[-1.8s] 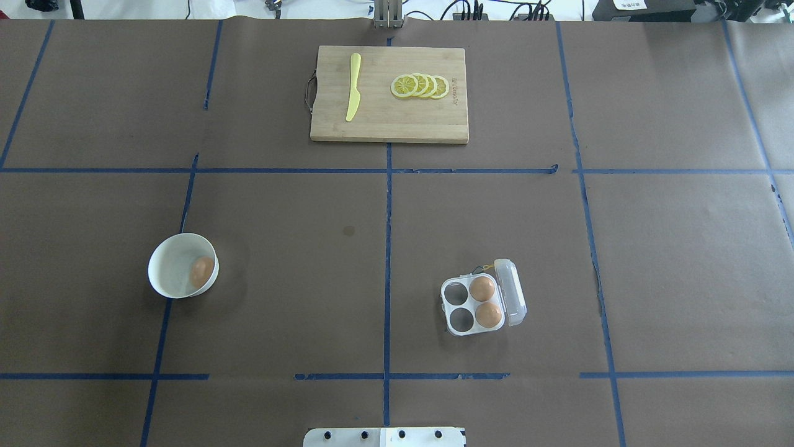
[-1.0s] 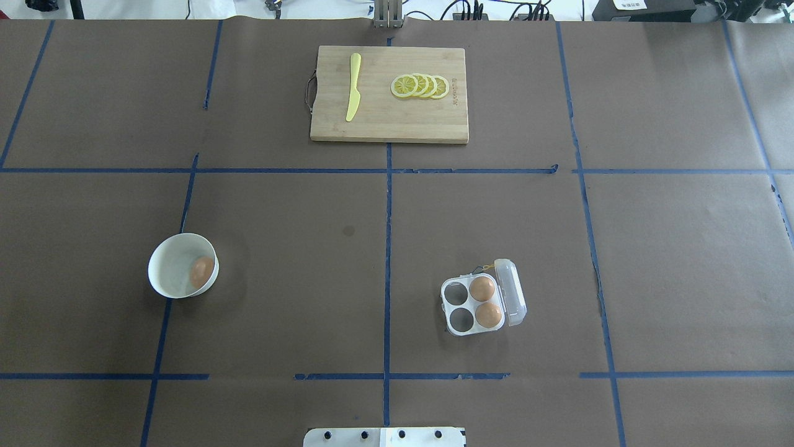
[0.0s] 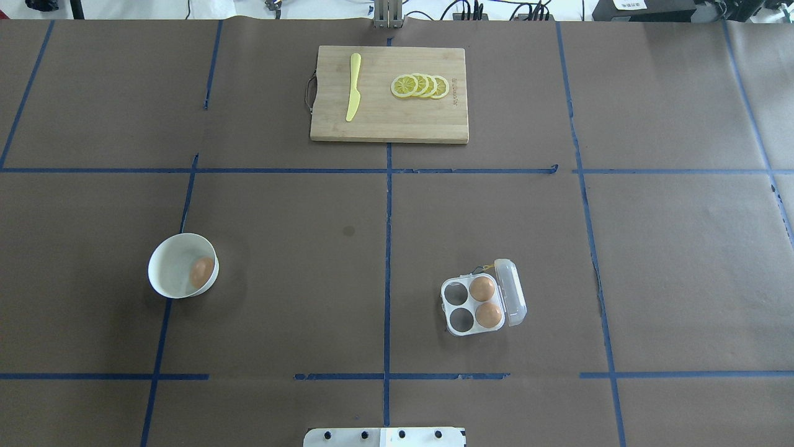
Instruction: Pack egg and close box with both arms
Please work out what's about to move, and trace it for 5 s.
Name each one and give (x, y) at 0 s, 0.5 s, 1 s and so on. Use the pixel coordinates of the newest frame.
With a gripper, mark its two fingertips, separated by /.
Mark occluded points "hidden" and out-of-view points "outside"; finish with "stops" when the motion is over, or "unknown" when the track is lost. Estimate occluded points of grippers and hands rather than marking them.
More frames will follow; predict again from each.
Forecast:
robot's left gripper: outside outside outside/(11, 132) (93, 169)/(131, 175) (144, 217)/(177, 217) (170, 248)/(199, 253) (174, 253)/(201, 260) (178, 256)/(205, 263) (185, 255)/(212, 263) (185, 259)/(212, 267) (194, 259)/(219, 267)

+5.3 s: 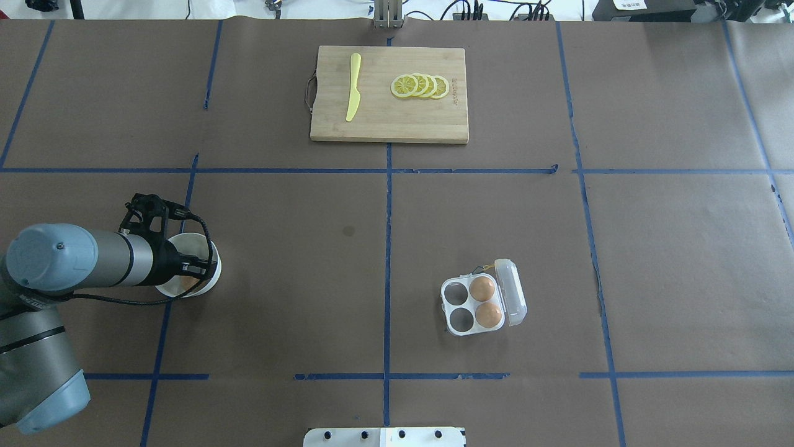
robot's left gripper: (197, 259)/(218, 266) (197, 261)/(197, 261) (191, 258)/(206, 263) (182, 257)/(209, 267) (182, 257)/(211, 268) (183, 255)/(210, 269) (175, 250)/(199, 271) (178, 249)/(202, 271) (182, 259)/(204, 281) stops

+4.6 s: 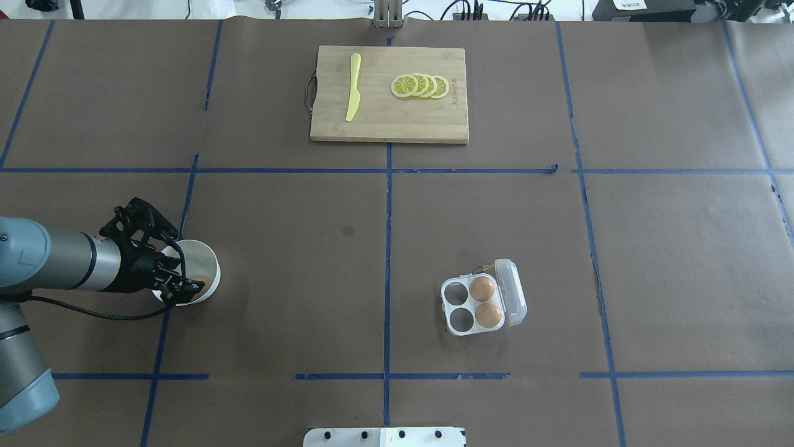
brown egg: (195, 288) (193, 283) (191, 280) (188, 279) (185, 278) (184, 276) (195, 265) (239, 238) (315, 215) (382, 246) (421, 276)
robot's left gripper: (182, 264)/(204, 286) (182, 265)/(203, 287) (182, 266)/(203, 288) (182, 268)/(202, 288) (181, 268)/(201, 288) (185, 269)/(199, 284) (194, 262)/(208, 278) (235, 226)/(248, 243) (319, 200)/(331, 220) (394, 236)/(408, 257) (448, 270)/(462, 294)

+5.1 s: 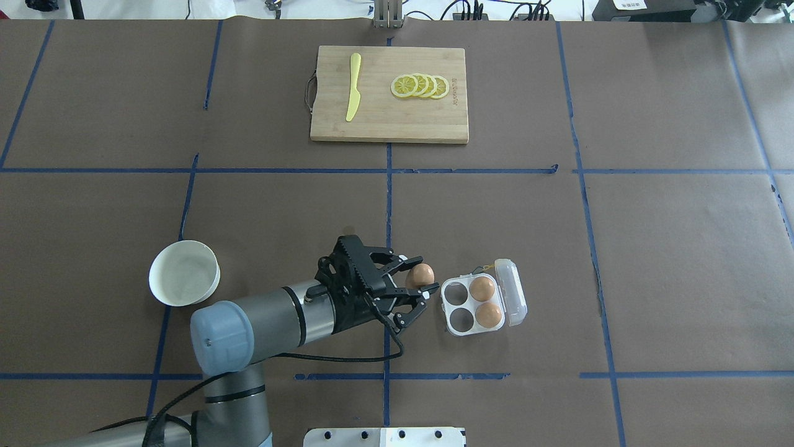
brown egg: (421, 276) (464, 303) (465, 313) (463, 317) stops
robot's left gripper: (451, 273)/(465, 296) (476, 292)/(490, 315) (480, 297)/(494, 320) (471, 290)/(494, 328) (465, 269)/(493, 316) (412, 221)/(444, 261) (274, 136)/(311, 167) (93, 141)/(137, 159) outside outside outside

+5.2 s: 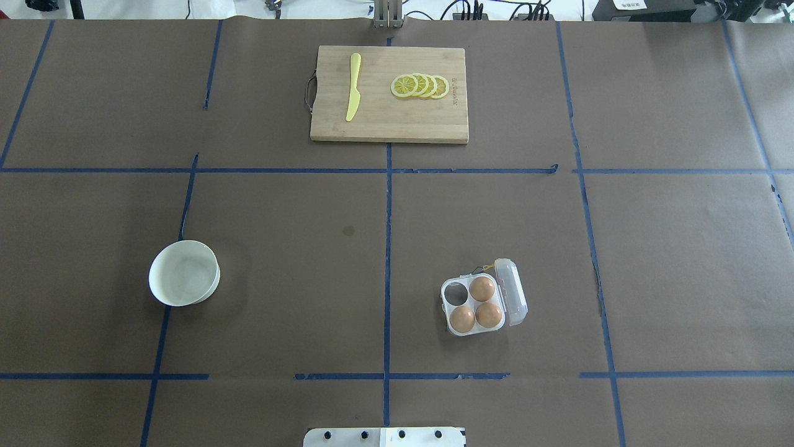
robot's right gripper: outside outside (739, 215)/(751, 215) (621, 238)/(622, 238) (516, 257)/(517, 257) (482, 252)/(484, 252) (529, 217)/(536, 219) (641, 191)/(659, 190) (752, 176)/outside outside outside

